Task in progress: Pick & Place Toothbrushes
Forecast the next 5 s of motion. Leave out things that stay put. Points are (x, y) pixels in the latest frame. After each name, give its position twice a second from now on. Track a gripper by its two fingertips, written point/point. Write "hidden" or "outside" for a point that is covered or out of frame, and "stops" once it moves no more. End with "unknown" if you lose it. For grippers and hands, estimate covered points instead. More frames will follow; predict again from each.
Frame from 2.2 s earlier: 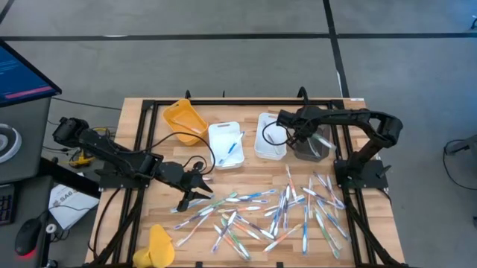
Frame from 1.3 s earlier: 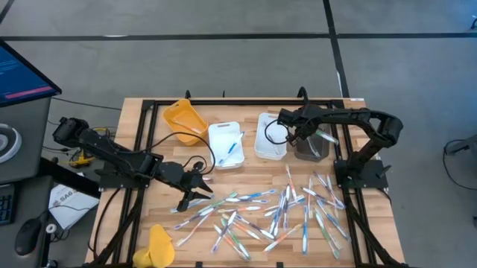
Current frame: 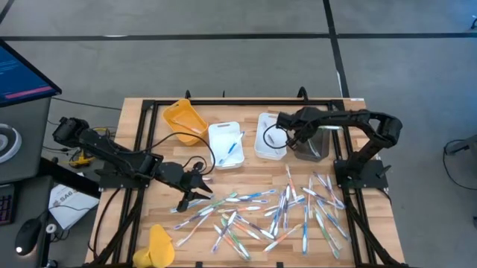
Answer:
green toothbrush: (317, 127) (321, 126) (321, 127) (321, 126) (320, 126) (318, 129) (319, 133) (321, 137) (317, 138) (314, 140) (312, 141)
robot's right gripper: (305, 135)/(307, 133) (305, 132)/(310, 126) (310, 134)/(314, 122) (309, 132)/(312, 121) (308, 133)/(311, 123) (308, 134)/(310, 128) (309, 132)/(310, 131) (311, 131)/(311, 131) (307, 129)/(307, 129) (309, 132)/(309, 132) (307, 134)/(311, 131)

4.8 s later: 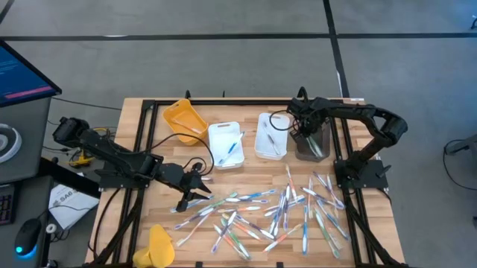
blue toothbrush: (192, 204) (192, 204) (192, 204) (192, 204) (192, 204) (192, 204) (192, 204) (192, 204) (192, 204) (195, 204) (199, 194)
robot's left gripper: (211, 193)/(209, 199) (211, 193)/(209, 199) (211, 193)/(209, 199) (212, 201)/(209, 207) (222, 207)/(221, 213) (207, 219)/(207, 226) (185, 210)/(185, 215) (184, 203)/(184, 208) (185, 205)/(185, 210) (186, 205)/(186, 206) (184, 199)/(184, 199)
robot's right gripper: (307, 133)/(310, 131) (307, 127)/(312, 123) (291, 144)/(294, 138) (261, 169)/(260, 162) (271, 163)/(270, 155) (260, 142)/(259, 134) (256, 142)/(254, 135) (254, 152)/(252, 145) (255, 170)/(252, 163) (256, 174)/(253, 167) (258, 185)/(255, 178)

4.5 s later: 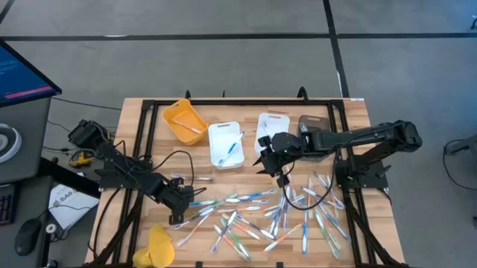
blue toothbrush: (195, 204) (199, 194) (204, 185) (213, 161) (220, 144) (225, 134) (228, 133) (229, 136) (229, 138) (229, 138) (229, 144)
robot's left gripper: (186, 205)/(186, 206) (184, 199)/(184, 199) (200, 185)/(200, 185) (212, 172)/(212, 172) (217, 137)/(217, 137) (222, 141)/(222, 141) (224, 143)/(224, 143) (224, 146)/(224, 146) stops
robot's right gripper: (256, 174)/(253, 167) (258, 185)/(255, 178) (263, 194)/(261, 187) (267, 201)/(265, 193) (267, 198)/(266, 190) (268, 195)/(267, 187) (267, 192)/(266, 184) stops

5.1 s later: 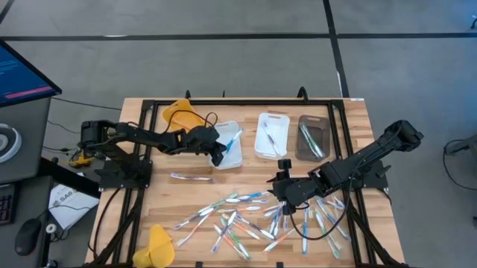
robot's left gripper: (225, 147)/(226, 148) (228, 142)/(229, 147) (220, 174)/(219, 179) (203, 182)/(201, 186) (198, 180)/(196, 185) (200, 175)/(197, 184) (200, 176)/(197, 186) (199, 172)/(197, 182) (198, 175)/(196, 184) (198, 178)/(197, 183) (198, 178)/(198, 180)

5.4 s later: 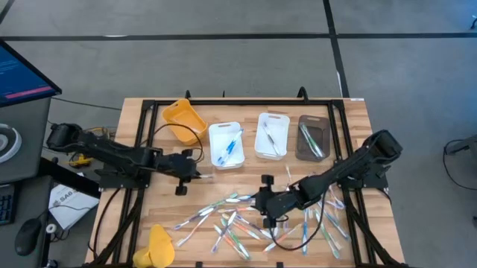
purple toothbrush: (194, 175) (198, 182) (211, 185) (211, 185) (213, 182) (216, 171) (219, 167) (225, 164) (229, 166) (259, 153) (296, 138)
robot's left gripper: (201, 176)/(201, 178) (205, 184)/(205, 185) (219, 187)/(218, 188) (219, 187)/(219, 188) (220, 183)/(220, 184) (223, 171)/(223, 172) (225, 167)/(225, 168) (230, 163)/(230, 165) (231, 166)/(230, 172) (223, 160)/(223, 169) (208, 157)/(208, 165)
robot's right gripper: (250, 205)/(250, 198) (244, 201)/(244, 194) (234, 195)/(234, 188) (226, 182)/(226, 174) (223, 185)/(222, 172) (218, 181)/(218, 167) (216, 172)/(216, 161) (217, 162)/(217, 160) (220, 167)/(220, 167) (239, 155)/(239, 155) (274, 134)/(274, 134)

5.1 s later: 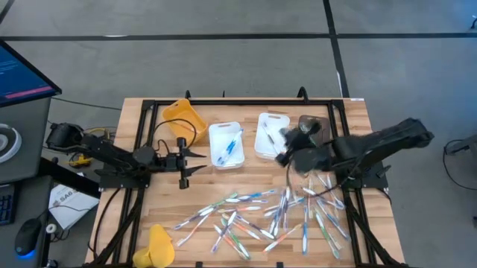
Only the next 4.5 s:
purple toothbrush: (300, 136) (309, 123) (299, 119) (289, 123) (288, 126) (281, 132) (275, 137) stops
robot's right gripper: (281, 129)/(281, 129) (293, 104)/(294, 103) (288, 113)/(289, 113) (281, 116)/(281, 116) (288, 123)/(288, 123) (278, 118)/(279, 118) (269, 132)/(269, 132) (268, 140)/(269, 140) (271, 140)/(273, 139) (272, 136)/(275, 134)

